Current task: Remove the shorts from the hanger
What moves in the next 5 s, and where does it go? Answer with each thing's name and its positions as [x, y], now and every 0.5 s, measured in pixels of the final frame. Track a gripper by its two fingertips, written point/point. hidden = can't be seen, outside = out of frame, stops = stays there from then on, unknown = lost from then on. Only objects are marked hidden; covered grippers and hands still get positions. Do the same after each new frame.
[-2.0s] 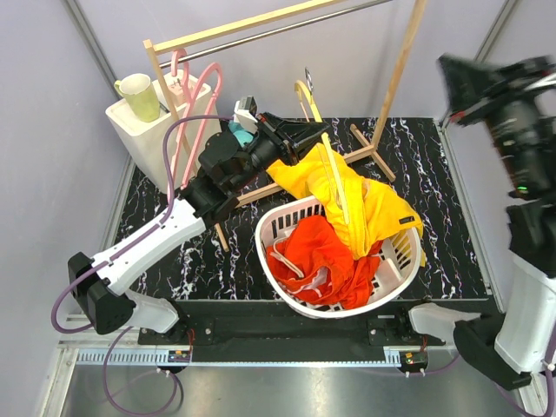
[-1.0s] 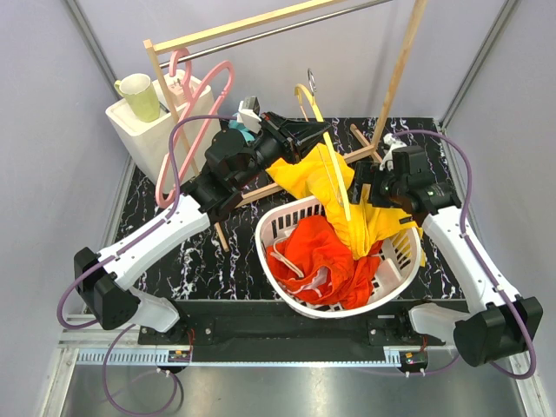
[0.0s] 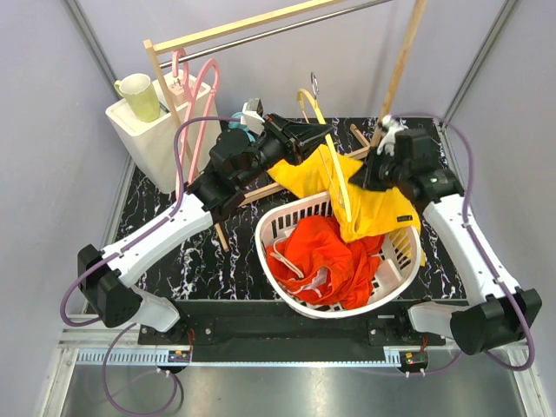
yellow shorts: [356, 193] [381, 148] [391, 135] [380, 170] [386, 191] [372, 203] [362, 218] [378, 231] [360, 241] [356, 257] [356, 257]
yellow hanger: [325, 148] [325, 148] [325, 148] [324, 149] [323, 151] [321, 149] [319, 148] [315, 147] [317, 137] stops
robot's left gripper: [331, 128]/[331, 128] [331, 128]/[331, 128] [331, 128]/[331, 127] [330, 130]/[330, 129] [330, 130]/[330, 129] [329, 128]/[329, 127] [328, 132]/[328, 131] [322, 129]/[322, 129] [321, 116]/[321, 116] stops
robot's right gripper: [353, 181]/[353, 181] [402, 82]/[402, 82] [432, 62]/[432, 62] [397, 111]/[397, 111] [415, 143]/[415, 143] [397, 128]/[397, 128] [386, 151]/[386, 151] [421, 180]/[421, 180] [374, 191]/[374, 191] [348, 235]/[348, 235] [356, 209]/[380, 214]

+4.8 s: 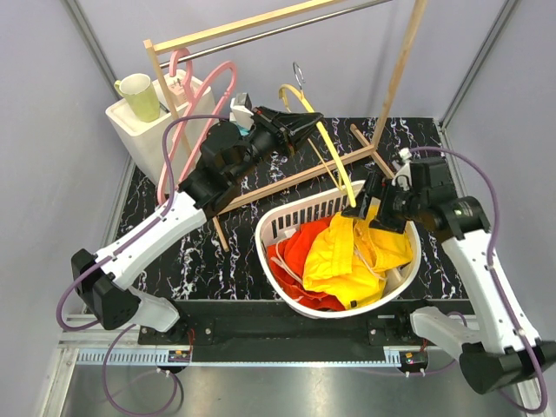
yellow hanger: [319, 137] [323, 143] [332, 149] [338, 149] [335, 143] [350, 125] [340, 104] [328, 72] [325, 56] [329, 59] [329, 69]
robot's left gripper: [321, 116]/[321, 116] [326, 121]/[326, 120] [340, 134]/[340, 133] [347, 134]/[347, 133] [349, 128]/[349, 127] [352, 145]/[354, 126] [332, 115]/[344, 116] [258, 116]/[287, 129] [238, 120]/[269, 133] [240, 126]/[271, 137] [241, 127]/[272, 138]
robot's right gripper: [344, 214]/[369, 224] [368, 211]/[391, 203] [357, 198]/[378, 191] [361, 194]/[377, 188] [363, 186]/[364, 186] [375, 169]/[376, 169] [360, 141]/[361, 141] [343, 100]/[344, 100] [344, 89]/[345, 90] [352, 94]/[353, 94] [351, 103]/[352, 104]

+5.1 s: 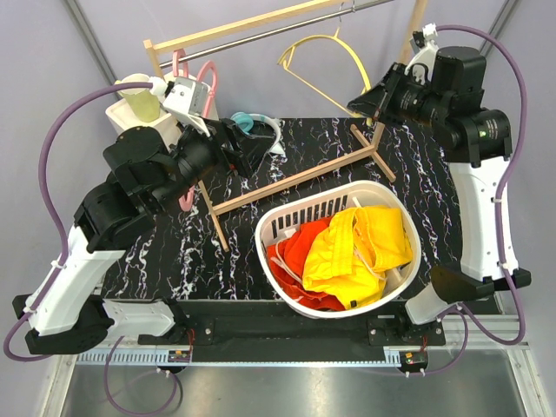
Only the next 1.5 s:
yellow hanger: [329, 70] [328, 79] [322, 84] [321, 82]
robot's right gripper: [352, 106]/[353, 106] [346, 118]/[358, 122] [354, 134]/[381, 145] [377, 171]/[409, 183]

